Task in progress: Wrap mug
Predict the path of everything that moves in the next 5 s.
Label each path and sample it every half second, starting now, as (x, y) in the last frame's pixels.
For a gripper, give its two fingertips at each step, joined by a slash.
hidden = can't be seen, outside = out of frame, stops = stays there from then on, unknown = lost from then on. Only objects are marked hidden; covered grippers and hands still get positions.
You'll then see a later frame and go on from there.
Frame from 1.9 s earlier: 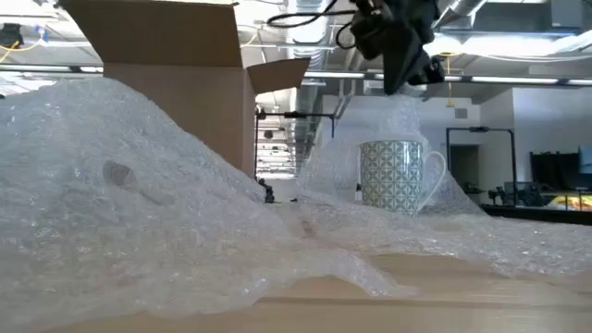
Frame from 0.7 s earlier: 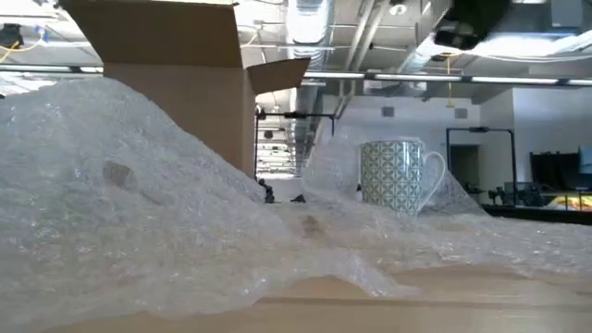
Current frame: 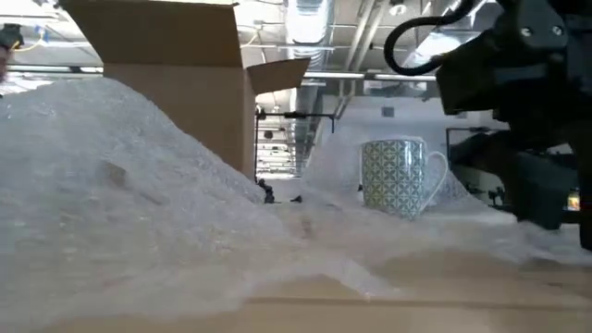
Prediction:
green patterned mug: (399, 179) (402, 178) (398, 178) (386, 180) (385, 180) (387, 178) (382, 180) (376, 181) (396, 178) (381, 180) (382, 180)
bubble wrap sheet: (418, 210) (451, 137) (411, 146) (393, 153) (393, 154) (392, 151) (384, 155) (376, 160) (414, 179) (404, 169) (398, 170)
open cardboard box: (178, 107) (178, 107) (178, 107) (178, 107) (178, 107) (178, 108) (178, 110) (179, 113) stops
left gripper: outside outside outside outside (318, 19)/(314, 16) (329, 55)/(324, 52) (360, 88)/(354, 85) (390, 120)/(384, 117) (363, 164)/(359, 159) (346, 187)/(350, 181) (335, 150)/(335, 145)
right gripper: (590, 252)/(549, 231) (467, 104)/(461, 98) (405, 110)/(407, 107) (376, 136)/(382, 135) (379, 138)/(384, 136) (396, 113)/(401, 112) (412, 116)/(418, 115) (429, 120)/(436, 118) (462, 170)/(469, 168) (438, 104)/(446, 102) (412, 118)/(419, 116)

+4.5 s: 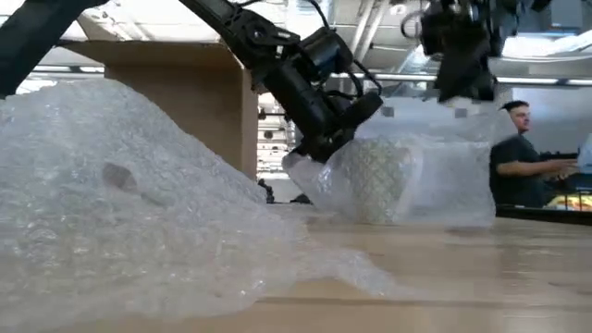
bubble wrap sheet: (404, 169) (398, 170) (392, 172) (387, 173) (387, 174) (387, 174) (388, 175) (389, 175) (388, 175) stops
open cardboard box: (178, 119) (176, 115) (175, 111) (174, 107) stops
left gripper: (346, 187)/(350, 181) (335, 150)/(335, 145) (323, 113)/(321, 109) (312, 77)/(307, 72) (298, 77)/(294, 72) (271, 47)/(268, 44) (247, 6)/(244, 4) (280, 28)/(277, 25) (297, 48)/(293, 44) outside outside
right gripper: (438, 104)/(446, 102) (412, 118)/(419, 116) (386, 133)/(393, 131) (360, 147)/(366, 145) (374, 83)/(381, 81) (375, 78)/(382, 76) (368, 142)/(374, 141) (381, 108)/(387, 106) (416, 53)/(431, 57) (421, 71)/(438, 77) (397, 128)/(409, 129)

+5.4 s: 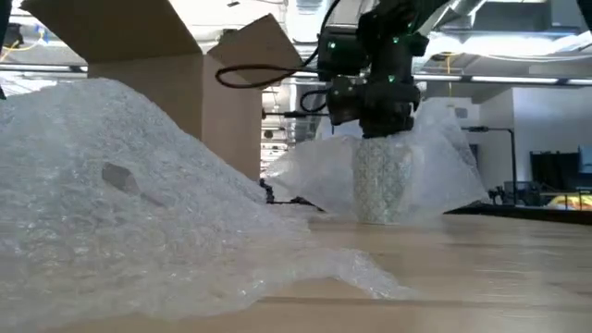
green patterned mug: (385, 180) (386, 181) (389, 181) (397, 181) (401, 181) (403, 181) (404, 182) (406, 182) (411, 182) stops
bubble wrap sheet: (387, 168) (388, 169) (390, 170) (398, 172) (404, 173) (403, 174) (407, 173) (414, 173) (416, 172) (419, 172) (422, 171)
right gripper: (378, 173)/(385, 171) (375, 158)/(381, 156) (374, 144)/(380, 142) (384, 137)/(389, 135) (399, 145)/(405, 143) (398, 158)/(405, 157) (401, 146)/(407, 144) (411, 132)/(417, 130) (411, 140)/(418, 138) (412, 134)/(418, 132) (413, 132)/(418, 130)

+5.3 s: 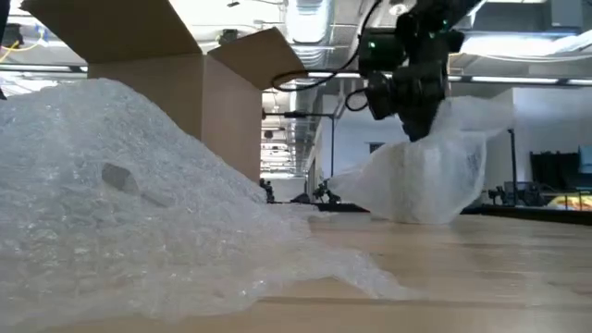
bubble wrap sheet: (426, 168) (426, 173) (425, 172) (424, 171) (426, 172) (422, 173) (418, 174) (413, 175) (407, 177) (410, 178) (413, 180)
right gripper: (413, 152)/(419, 150) (418, 142)/(424, 140) (436, 125)/(441, 122) (421, 155)/(427, 153) (417, 148)/(423, 146) (418, 156)/(424, 154) (418, 164)/(425, 162) (420, 146)/(426, 144) (423, 129)/(427, 127) (422, 146)/(428, 145) (422, 161)/(428, 159)

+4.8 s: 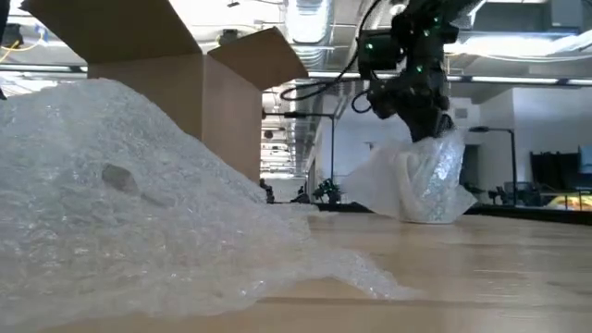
green patterned mug: (427, 182) (429, 182) (430, 182) (430, 182) (430, 182) (431, 182) (448, 180) (458, 179) stops
bubble wrap sheet: (413, 179) (414, 180) (414, 180) (413, 178) (413, 179) (413, 177) (418, 176) (424, 175) stops
right gripper: (422, 157)/(428, 155) (422, 167)/(429, 165) (423, 175)/(429, 173) (434, 117)/(438, 115) (426, 152)/(433, 150) (427, 167)/(434, 165) (443, 167)/(442, 165) (445, 127)/(429, 125) (443, 124)/(426, 123) (452, 162)/(442, 159) (456, 173)/(449, 170)

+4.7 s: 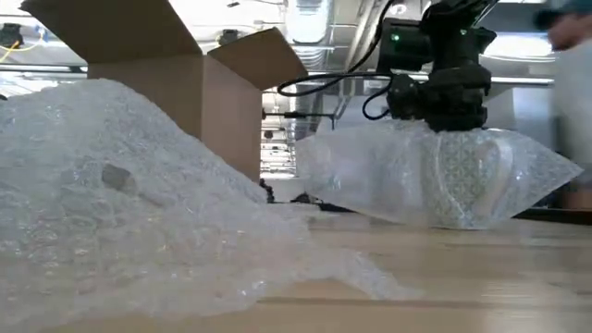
bubble wrap sheet: (431, 174) (425, 171) (418, 167) (410, 162) (401, 157) (405, 160) (413, 164) (413, 164) (414, 162) (416, 162) (429, 166)
right gripper: (455, 177)/(449, 174) (456, 170)/(449, 168) (452, 159)/(445, 156) (441, 141)/(433, 138) (429, 123)/(421, 119) (441, 111)/(435, 107) (460, 100)/(455, 97) (427, 116)/(433, 113) (449, 160)/(455, 157) (424, 87)/(428, 84) (449, 163)/(455, 160)

